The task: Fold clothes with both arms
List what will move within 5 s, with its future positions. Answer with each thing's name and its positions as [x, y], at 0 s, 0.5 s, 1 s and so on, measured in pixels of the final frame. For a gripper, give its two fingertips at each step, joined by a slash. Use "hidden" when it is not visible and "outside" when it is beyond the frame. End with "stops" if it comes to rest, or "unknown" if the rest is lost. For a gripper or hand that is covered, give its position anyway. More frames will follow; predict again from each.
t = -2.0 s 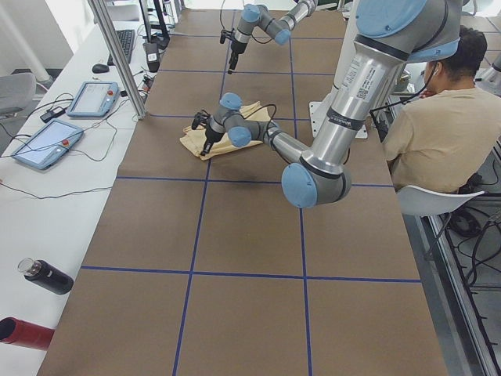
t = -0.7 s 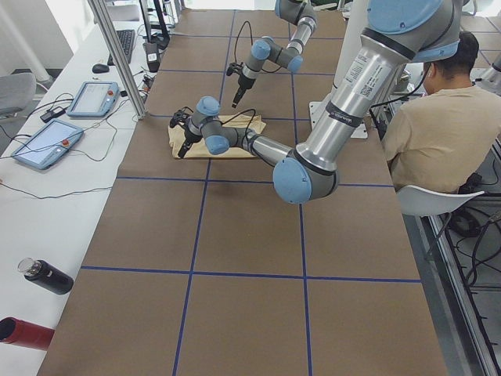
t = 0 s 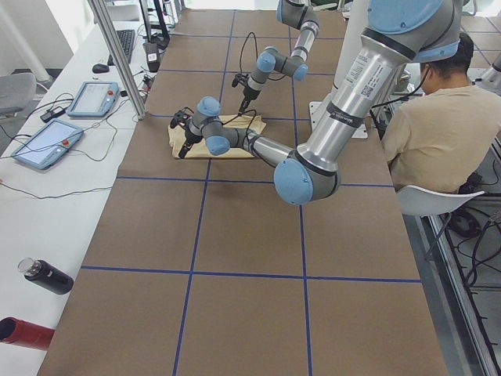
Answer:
pale yellow shirt: [214, 136] [214, 136] [214, 136] [222, 131] [230, 125] [238, 120] stops
robot's right gripper: [239, 116]/[242, 112] [240, 115]/[241, 114] [240, 113]/[240, 113] [247, 103]/[247, 103] [259, 95]/[259, 95] [253, 97]/[254, 93] [247, 106]/[248, 93] [261, 103]/[260, 93] [273, 103]/[272, 99] stops

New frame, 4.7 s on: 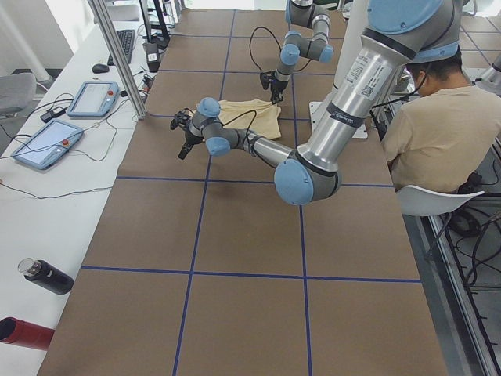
robot's left gripper: [181, 158]/[190, 144] [181, 158]/[191, 144] [181, 158]/[191, 144] [182, 158]/[191, 144] [182, 158]/[191, 145] [182, 158]/[191, 145] [182, 158]/[191, 145] [182, 158]/[191, 145] [183, 158]/[191, 145] [186, 154]/[194, 139] [223, 135]/[227, 118]
robot's right gripper: [273, 104]/[272, 101] [272, 101]/[272, 101] [274, 92]/[274, 92] [277, 96]/[276, 91] [260, 98]/[257, 86] [247, 104]/[244, 93] [245, 104]/[243, 98] [244, 101]/[244, 101] [245, 96]/[245, 96] [243, 95]/[242, 88] [243, 87]/[241, 78]

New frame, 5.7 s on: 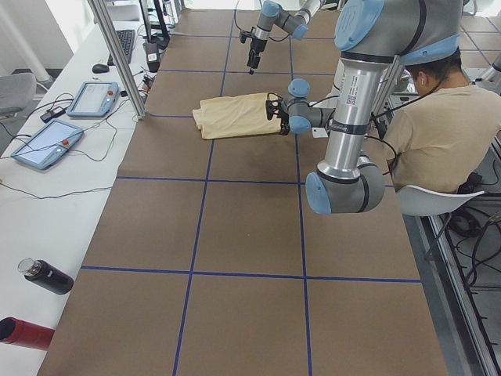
robot's left gripper: [280, 133]/[278, 118] [285, 134]/[283, 124] [285, 130]/[283, 123] [285, 130]/[283, 123] [284, 130]/[283, 123] [283, 130]/[282, 123] [282, 131]/[281, 124] stops
robot's right gripper: [251, 74]/[249, 67] [251, 74]/[249, 67] [251, 75]/[249, 67] [251, 75]/[249, 67] [251, 75]/[249, 67] [251, 75]/[249, 67] [251, 75]/[249, 67] [251, 75]/[250, 68] [261, 88]/[265, 82] [274, 101]/[279, 95] [273, 102]/[278, 97]

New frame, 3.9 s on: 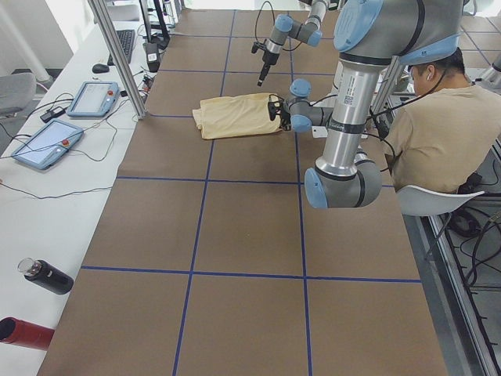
robot's left gripper: [281, 127]/[281, 127] [281, 127]/[281, 127] [281, 127]/[281, 127] [281, 127]/[281, 127] [281, 127]/[281, 126] [280, 127]/[280, 126] [281, 127]/[281, 126] [281, 127]/[280, 126] [281, 127]/[281, 126] [280, 127]/[280, 126] [283, 115]/[283, 115]
robot's right gripper: [259, 85]/[261, 79] [273, 100]/[278, 94] [273, 102]/[278, 97] [272, 102]/[276, 98] [272, 104]/[276, 99] [273, 106]/[278, 101] [274, 107]/[279, 102] [274, 107]/[278, 103] [274, 108]/[277, 106] [275, 106]/[275, 105] [280, 100]/[281, 100]

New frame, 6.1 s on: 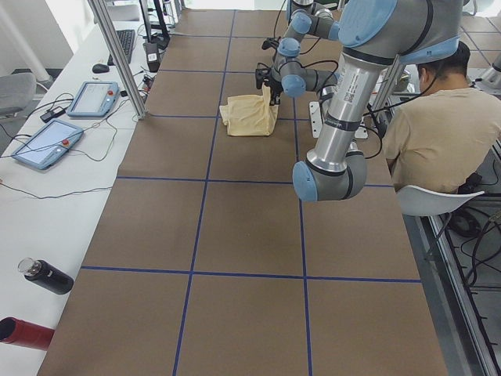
pale yellow shirt: [251, 113] [246, 114] [242, 115] [239, 115] stops
robot's left gripper: [272, 105]/[272, 104] [242, 111]/[242, 111] [226, 122]/[226, 122] [223, 126]/[223, 125] [219, 130]/[224, 117] [215, 134]/[222, 120] [215, 134]/[222, 120] [215, 134]/[222, 120] [221, 134]/[228, 120] [230, 145]/[239, 130] [209, 182]/[225, 169]
robot's right gripper: [267, 85]/[267, 85] [241, 93]/[242, 92] [227, 99]/[228, 98] [224, 101]/[225, 100] [223, 101]/[227, 95] [233, 115]/[237, 104] [224, 111]/[227, 100] [206, 101]/[208, 89] [206, 95]/[208, 84] [222, 56]/[222, 46] [235, 22]/[232, 13]

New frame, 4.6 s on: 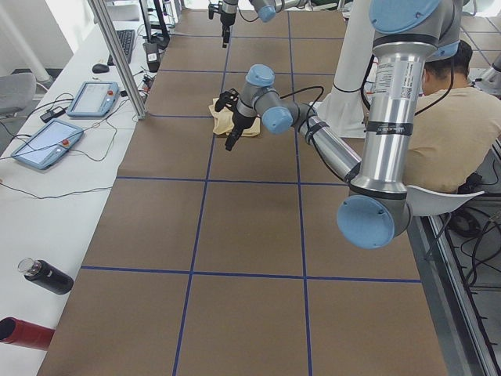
robot's left gripper: [228, 149]/[238, 135] [204, 195]/[221, 181] [204, 265]/[222, 244] [212, 280]/[227, 255] [227, 283]/[236, 254] [241, 286]/[247, 257] [242, 285]/[248, 256] [242, 284]/[248, 255] [243, 286]/[249, 257] [247, 289]/[252, 259] [252, 293]/[256, 263]
robot's right gripper: [224, 49]/[224, 39] [238, 17]/[235, 8] [261, 8]/[260, 1] [268, 6]/outside stops

